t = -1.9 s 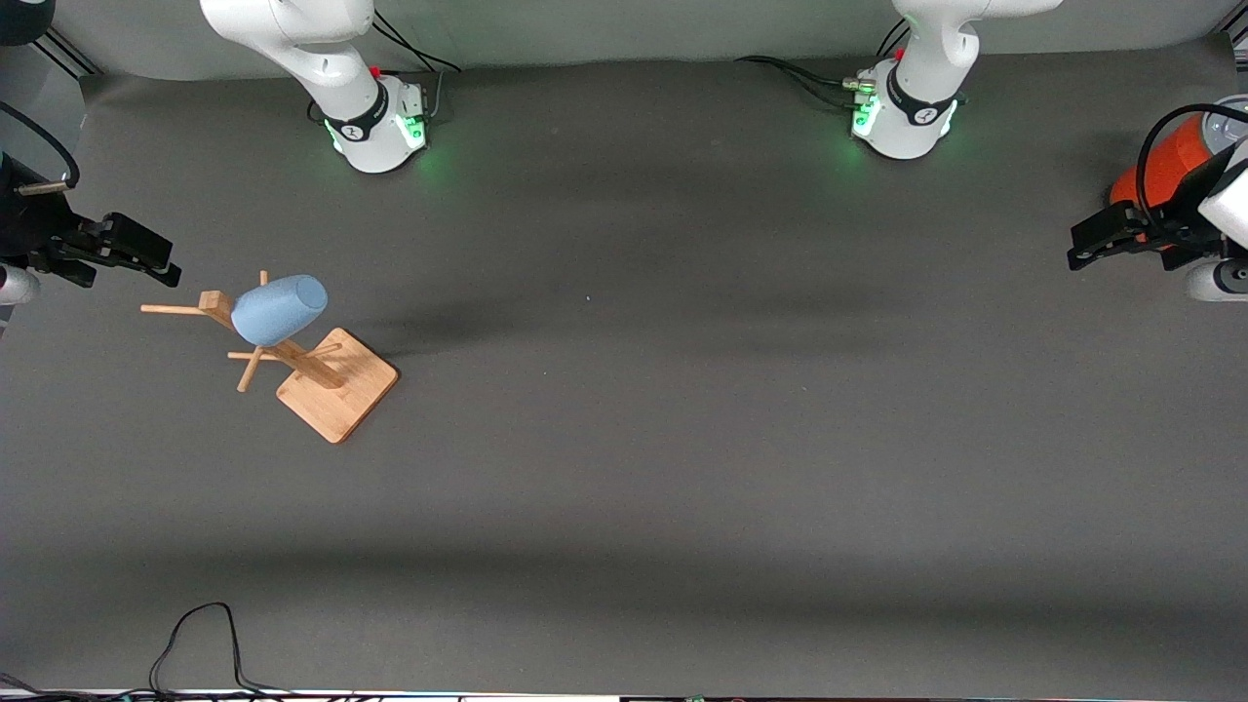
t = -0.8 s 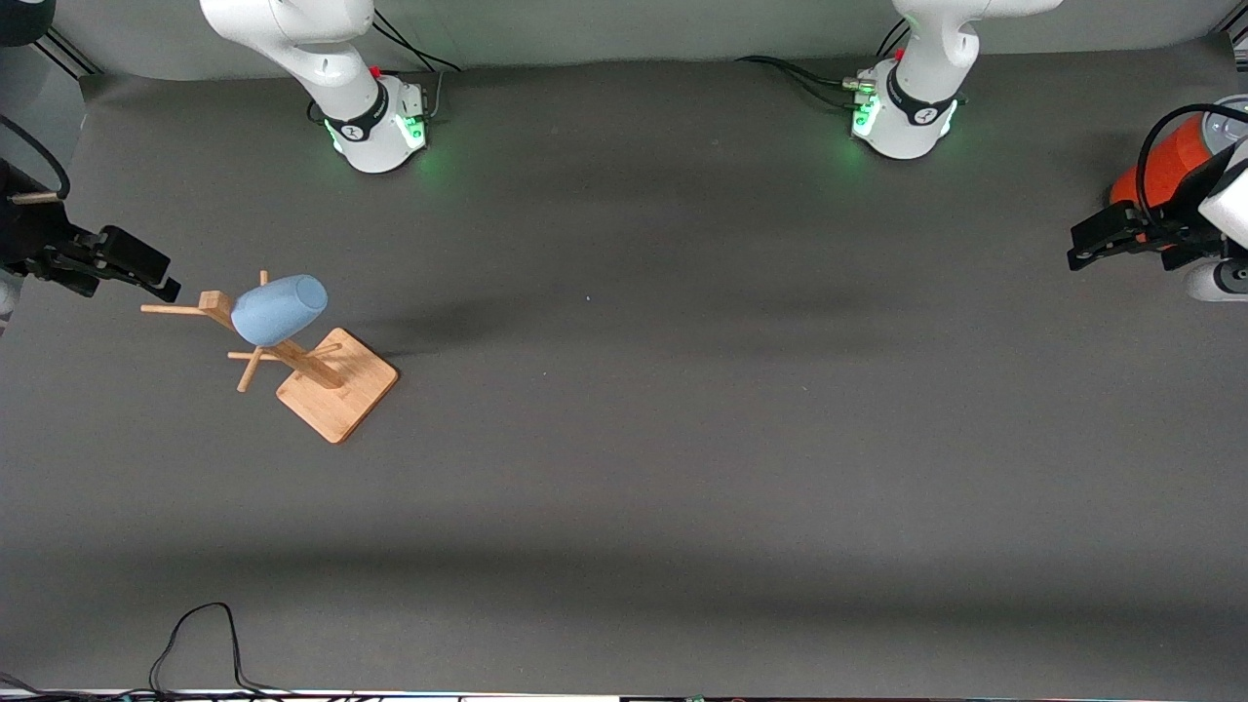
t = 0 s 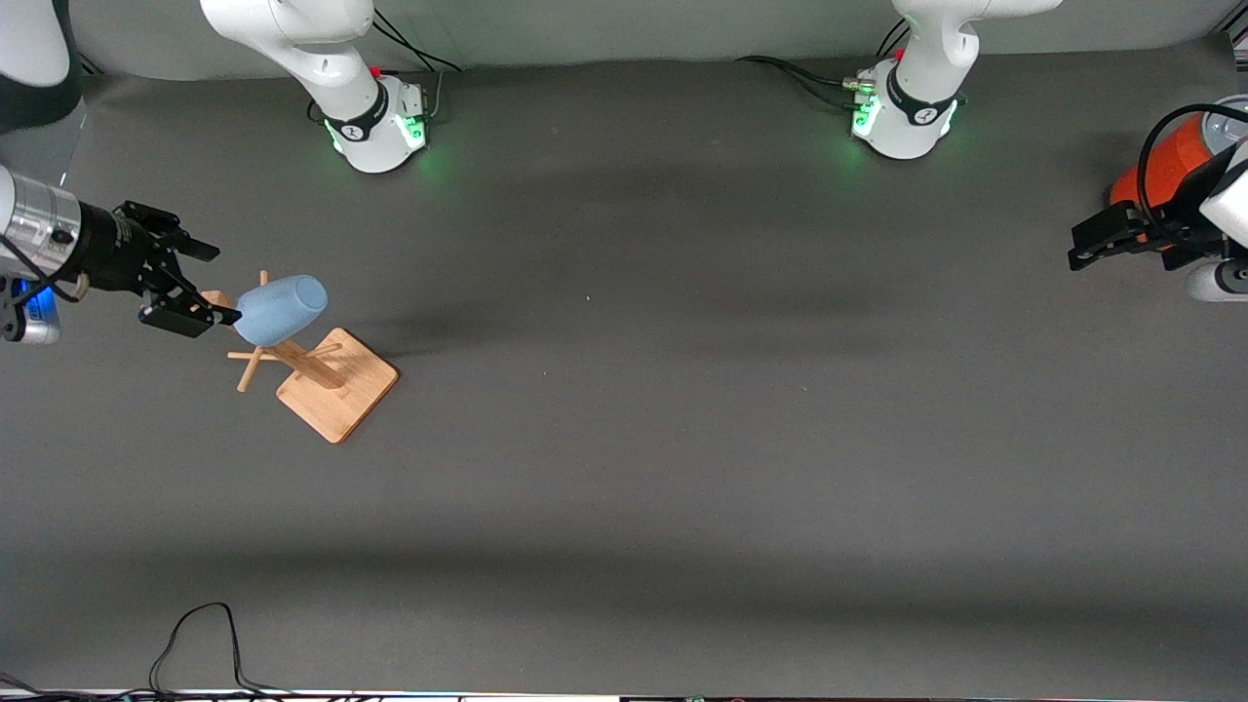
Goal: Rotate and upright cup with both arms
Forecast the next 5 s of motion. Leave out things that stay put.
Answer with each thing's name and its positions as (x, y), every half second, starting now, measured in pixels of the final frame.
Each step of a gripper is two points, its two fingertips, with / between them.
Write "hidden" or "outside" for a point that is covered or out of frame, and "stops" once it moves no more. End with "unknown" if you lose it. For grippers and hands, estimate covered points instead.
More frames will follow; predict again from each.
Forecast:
light blue cup: (279, 308) (279, 308) (280, 308) (282, 308) (285, 306) (289, 298) (342, 278) (473, 261) (589, 261) (639, 263) (638, 279)
robot's right gripper: (216, 257)/(237, 316) (239, 270)/(252, 330) (265, 280)/(276, 337) (278, 281)/(289, 335) (287, 286)/(295, 334) (283, 281)/(294, 329) (323, 265)/(333, 314) (462, 248)/(475, 296) (578, 246)/(596, 288) (627, 250)/(645, 286) (624, 262)/(637, 298)

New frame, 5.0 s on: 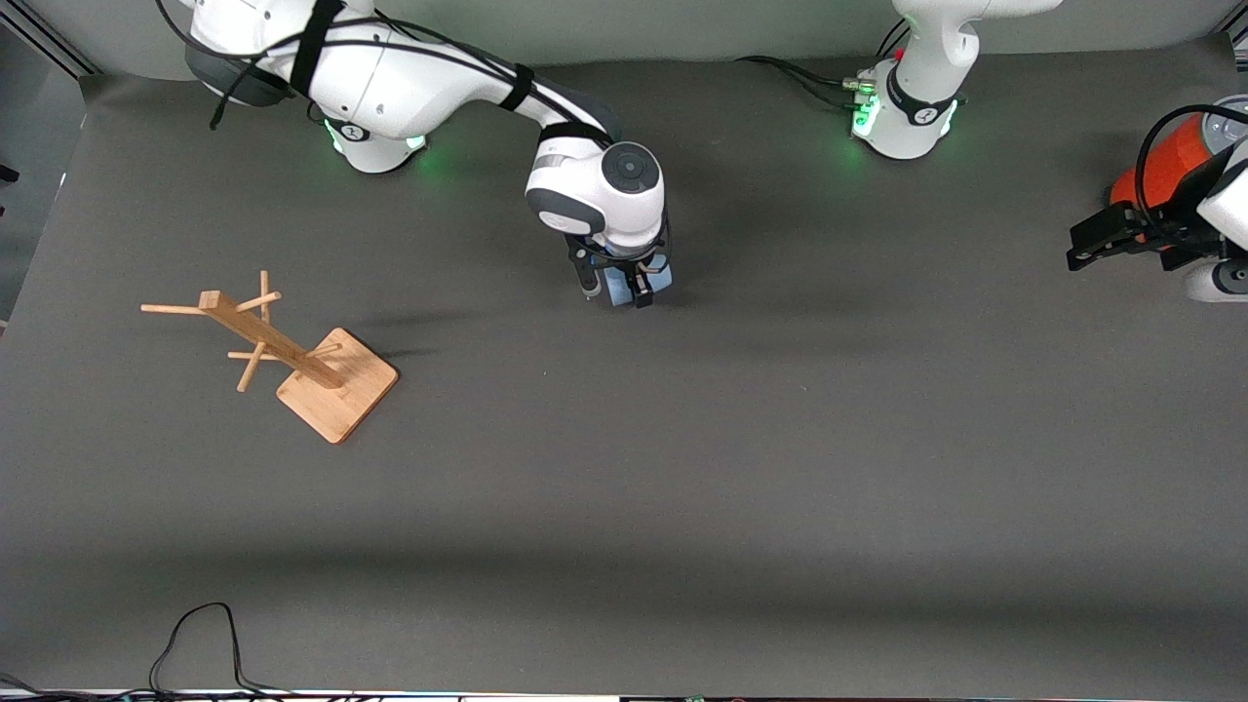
light blue cup: (638, 279) (638, 288) (646, 305) (659, 328) (672, 345) (684, 360) (688, 367) (690, 373) stops
robot's left gripper: (1075, 262)/(1162, 262) (1069, 264)/(1156, 265) (1062, 267)/(1148, 267) (1044, 267)/(1129, 268) (980, 280)/(1060, 277) (868, 313)/(940, 298) (772, 329)/(836, 307) (744, 390)/(796, 355) (705, 403)/(754, 371) (678, 397)/(724, 368) (670, 391)/(714, 363)
robot's right gripper: (624, 262)/(637, 298) (627, 267)/(641, 308) (652, 260)/(668, 304) (617, 248)/(643, 298) (497, 293)/(539, 341) (329, 325)/(385, 357) (194, 338)/(259, 351) (151, 352)/(221, 354) (153, 351)/(223, 353) (165, 356)/(233, 358) (173, 357)/(241, 358)

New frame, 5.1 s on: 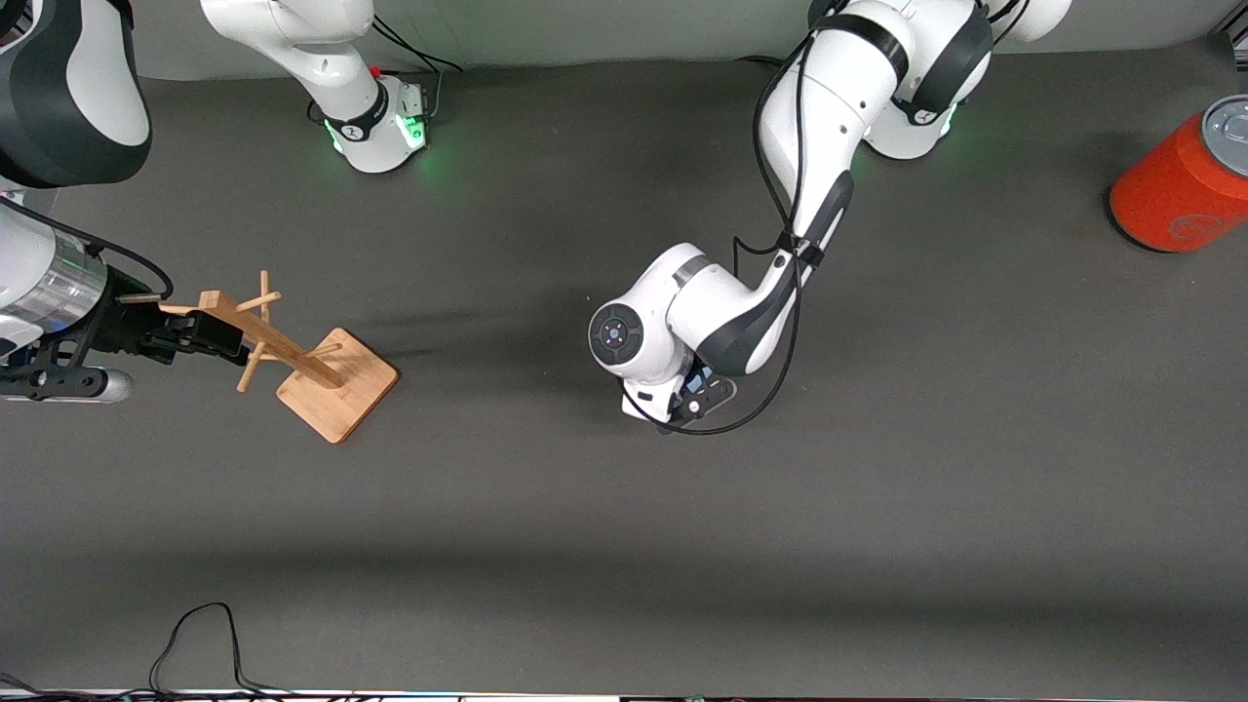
light blue cup: (692, 378) (693, 377) (694, 375) (694, 373) (694, 370) (700, 341) (707, 289) (718, 291) (714, 324) (716, 341) (717, 345)
robot's left gripper: (674, 386)/(718, 358) (689, 372)/(731, 343) (701, 362)/(721, 348) (709, 354)/(716, 349) (710, 350)/(715, 347) (716, 341)/(722, 337) (733, 286)/(740, 284) (737, 294)/(743, 293) (728, 325)/(734, 324) (738, 347)/(743, 346) (735, 349)/(740, 348)

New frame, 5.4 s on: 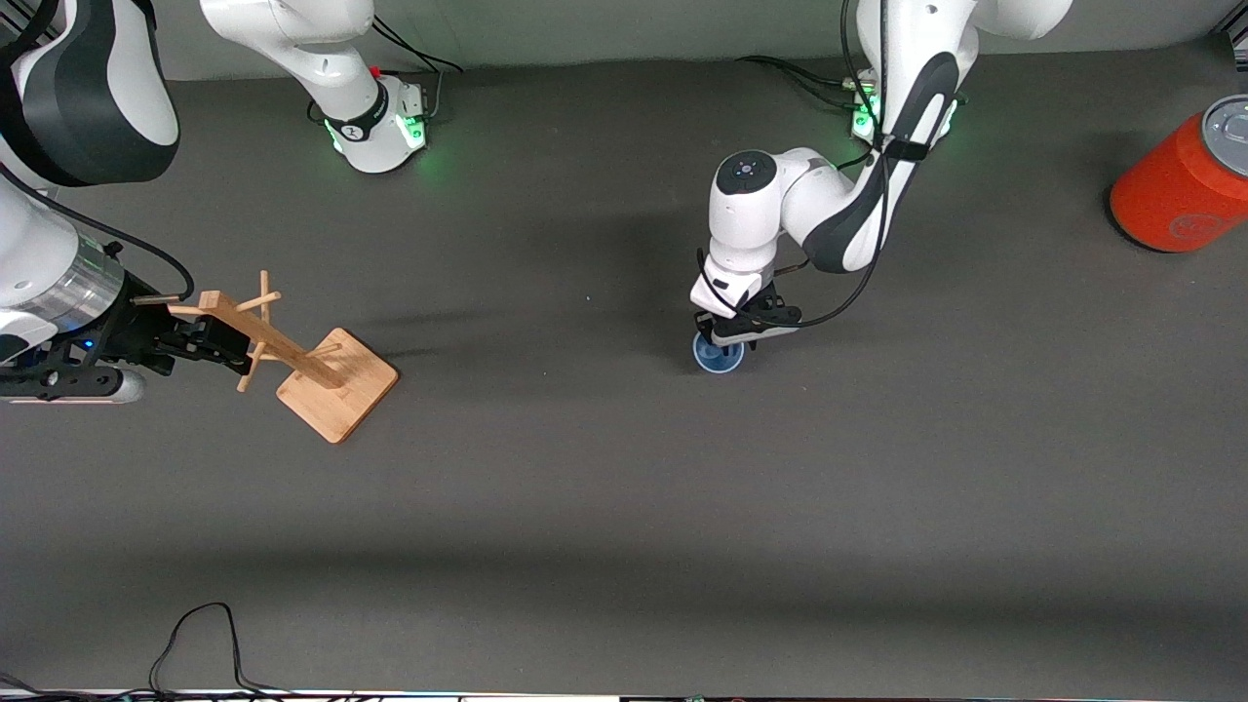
robot's left gripper: (726, 351)/(748, 346) (710, 349)/(761, 339) (713, 345)/(764, 333) (706, 327)/(757, 316) (715, 310)/(768, 299) (768, 252)/(836, 240) (956, 270)/(1029, 249) (1046, 276)/(1123, 265) (1051, 273)/(1133, 274) (1070, 274)/(1156, 277) (1065, 275)/(1151, 278)

